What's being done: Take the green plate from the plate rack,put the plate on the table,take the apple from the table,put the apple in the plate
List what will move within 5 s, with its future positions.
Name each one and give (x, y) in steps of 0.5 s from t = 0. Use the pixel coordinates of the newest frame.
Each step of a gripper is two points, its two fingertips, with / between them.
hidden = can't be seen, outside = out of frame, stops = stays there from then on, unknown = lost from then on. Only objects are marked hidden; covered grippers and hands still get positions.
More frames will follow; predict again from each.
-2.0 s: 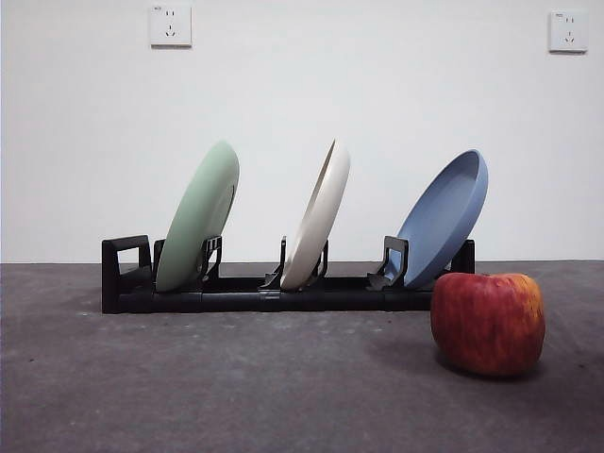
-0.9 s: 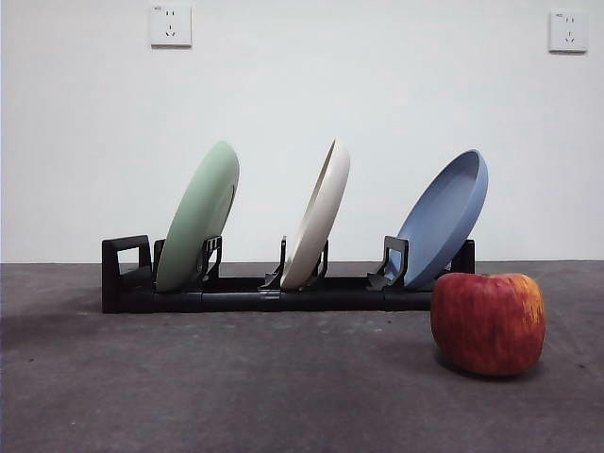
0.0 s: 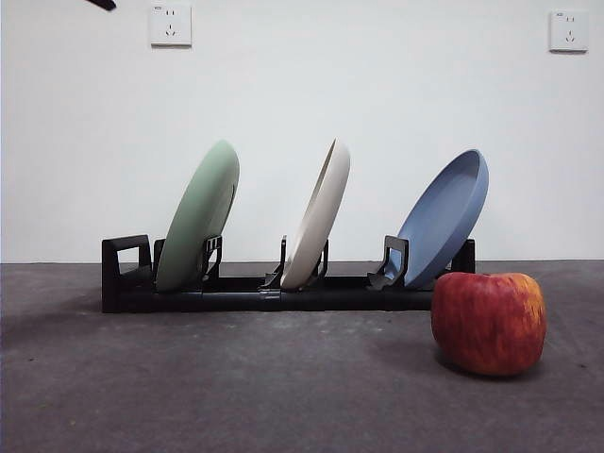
green plate: (197, 216) (197, 216) (197, 216) (197, 215) (204, 181) (205, 88) hidden (87, 77) (179, 246) (192, 306) (198, 339)
left gripper: (113, 8)/(178, 0) (158, 72)/(223, 41) (193, 144)/(253, 125) (216, 151)/(240, 150) (229, 126)/(240, 131) (229, 38)/(239, 43) outside outside (243, 226)/(250, 236) (257, 305)/(263, 316) outside
right gripper: outside (508, 11)/(513, 15) (512, 14)/(517, 18) (512, 14)/(517, 18) (512, 14)/(517, 18) (511, 13)/(516, 17) (510, 12)/(514, 17) (512, 14)/(517, 18) (513, 14)/(517, 18) (513, 14)/(518, 18) (531, 19)/(536, 23)

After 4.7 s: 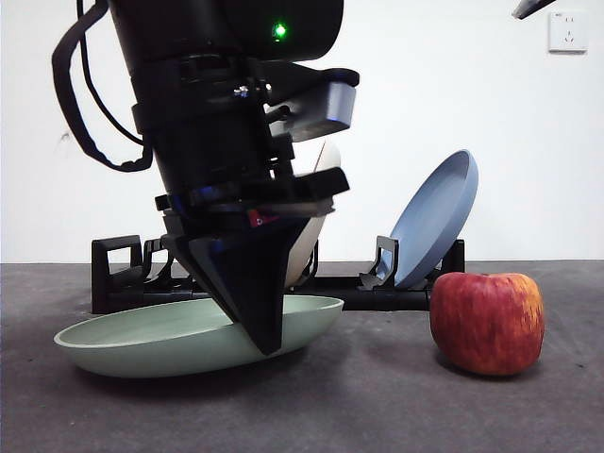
green plate: (198, 334) (197, 342) (196, 349) stops
red apple: (487, 324) (487, 324) (487, 324) (487, 324) (487, 324) (487, 324) (487, 324) (415, 195) (341, 61) (205, 165) (200, 265)
right gripper: (513, 14)/(518, 18) (546, 24)/(552, 28) (582, 29)/(588, 33) outside (578, 138)/(602, 170) (485, 198)/(580, 234) (422, 312)/(538, 301) (361, 183)/(463, 184) (300, 45)/(388, 59) (160, 151)/(254, 162) (155, 259)/(248, 251)

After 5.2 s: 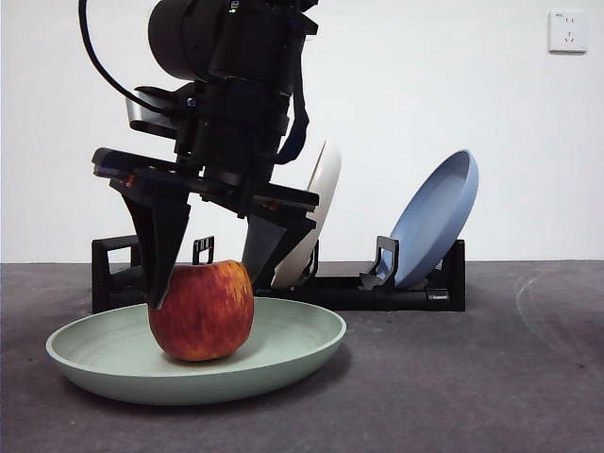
right gripper: (156, 308)/(248, 291) (144, 308)/(255, 296) (162, 295)/(278, 289) (222, 42)/(333, 91) outside outside outside outside outside outside outside

